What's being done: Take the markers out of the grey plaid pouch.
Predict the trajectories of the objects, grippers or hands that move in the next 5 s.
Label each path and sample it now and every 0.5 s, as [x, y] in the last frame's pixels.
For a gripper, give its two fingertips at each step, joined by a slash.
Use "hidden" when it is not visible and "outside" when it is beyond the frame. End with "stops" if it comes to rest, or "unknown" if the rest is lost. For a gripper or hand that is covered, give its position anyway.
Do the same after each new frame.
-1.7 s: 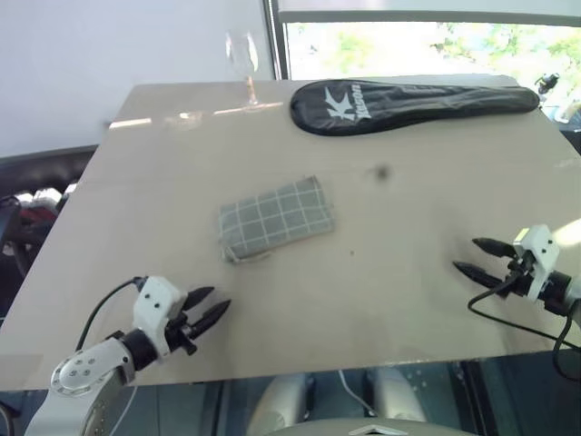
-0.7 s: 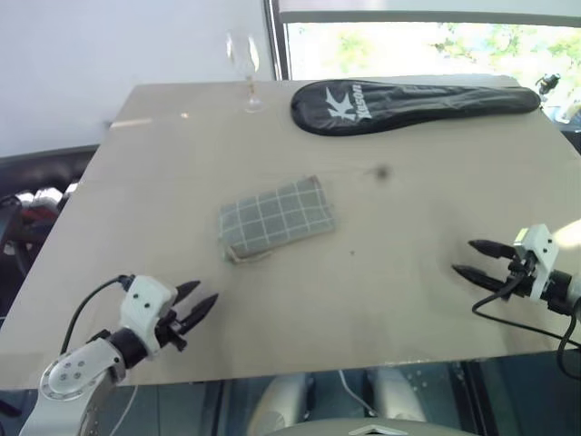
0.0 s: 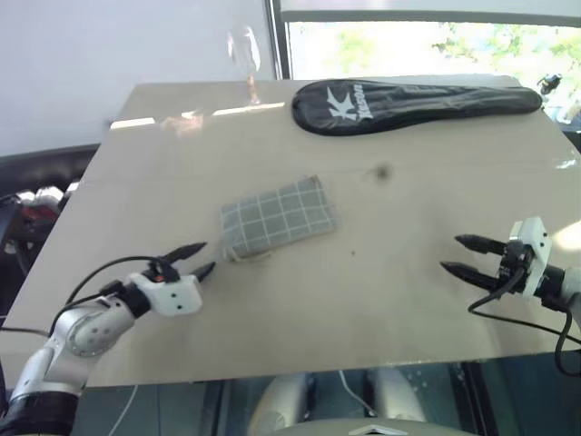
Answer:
grey plaid pouch: [276, 220] [287, 211] [311, 209] [349, 213] [356, 212] stops
left gripper: [207, 243]/[216, 263] [236, 232]/[238, 243] [271, 227]/[269, 233] [310, 228]/[307, 234] [316, 225]/[314, 232] [323, 227]/[320, 234] [325, 222]/[324, 240] [317, 207]/[319, 243] [322, 209]/[321, 239] [327, 214]/[323, 228] [325, 216]/[322, 222]
right gripper: [454, 237]/[439, 263] [443, 240]/[431, 268] [406, 240]/[396, 270] [342, 239]/[331, 270] [334, 241]/[329, 258] [354, 235]/[353, 240] [375, 234]/[375, 238] [379, 234]/[379, 239] [373, 235]/[373, 239] [377, 233]/[377, 237] [395, 226]/[396, 230]

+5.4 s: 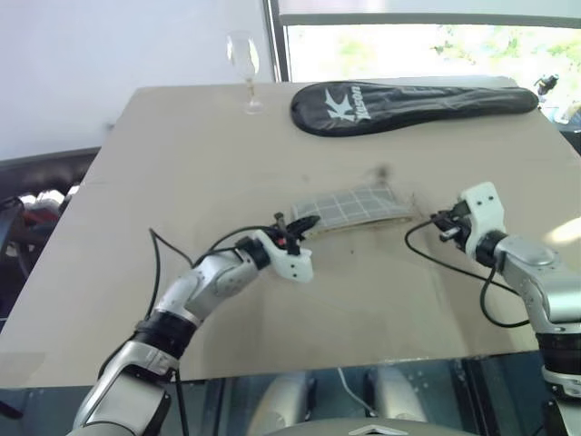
grey plaid pouch: [350, 210] [351, 210] [356, 216] [360, 224] [361, 227] [360, 219] [359, 211] [354, 199] [350, 187] [350, 177] [351, 181]
left gripper: [320, 217]/[318, 223] [321, 216]/[319, 222] [329, 221]/[327, 227] [337, 228]/[336, 235] [341, 233]/[341, 242] [340, 228]/[341, 235] [340, 219]/[339, 224] [338, 208]/[337, 214] [335, 199]/[336, 205] [332, 199]/[333, 204] [328, 202]/[330, 206]
right gripper: [430, 215]/[432, 220] [373, 233]/[373, 237] [366, 229]/[366, 234] [359, 228]/[361, 235] [351, 229]/[354, 238] [350, 223]/[352, 234] [349, 216]/[351, 228] [345, 207]/[346, 217] [341, 200]/[342, 208] [341, 203]/[342, 210] [361, 193]/[361, 202]

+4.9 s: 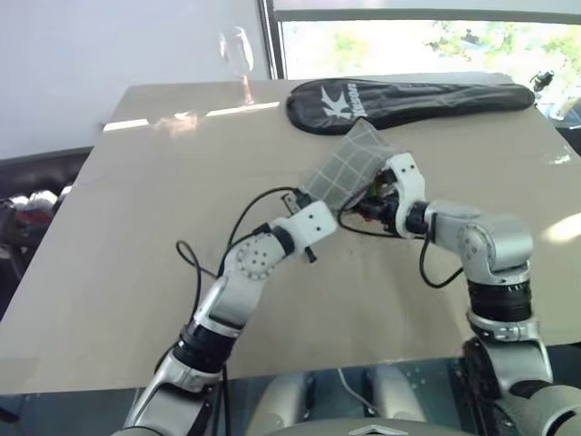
grey plaid pouch: [352, 170] [350, 183] [347, 185] [345, 188] [349, 198] [354, 210] [357, 221] [360, 232] [363, 243] [361, 242] [349, 196]
left gripper: [329, 202]/[330, 206] [324, 200]/[326, 205] [320, 199]/[321, 203] [315, 197]/[317, 202] [322, 208]/[324, 213] [330, 222]/[332, 227] [338, 232]/[339, 237] [345, 243]/[345, 247] [353, 253]/[352, 257] [353, 253]/[352, 257] [317, 201]/[319, 205]
right gripper: [349, 201]/[350, 209] [367, 191]/[365, 201] [374, 189]/[371, 200] [380, 186]/[376, 200] [366, 199]/[367, 207] [352, 213]/[355, 223] [354, 220]/[357, 230] [358, 228]/[362, 239] [362, 236]/[366, 248] [360, 238]/[362, 246] [350, 195]/[352, 202]

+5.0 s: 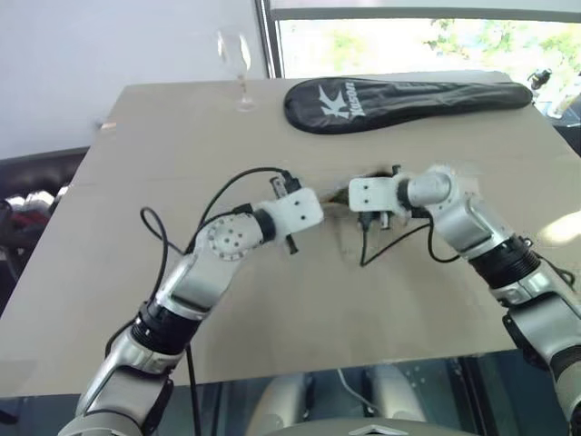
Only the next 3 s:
grey plaid pouch: [349, 196] [329, 185] [301, 178] [276, 180] [239, 192] stops
light green highlighter: hidden hidden hidden [430, 199] [491, 215] [488, 227] [488, 227]
left gripper: [317, 201]/[319, 205] [307, 191]/[310, 195] [282, 187]/[285, 192] [254, 192]/[257, 196] [210, 209]/[214, 213] [191, 215]/[199, 223] [157, 218]/[175, 234]
right gripper: [350, 195]/[352, 202] [332, 188]/[334, 193] [375, 193]/[374, 198] [434, 198]/[432, 203] [497, 213]/[491, 220] [512, 221]/[491, 235] [525, 221]/[502, 241]

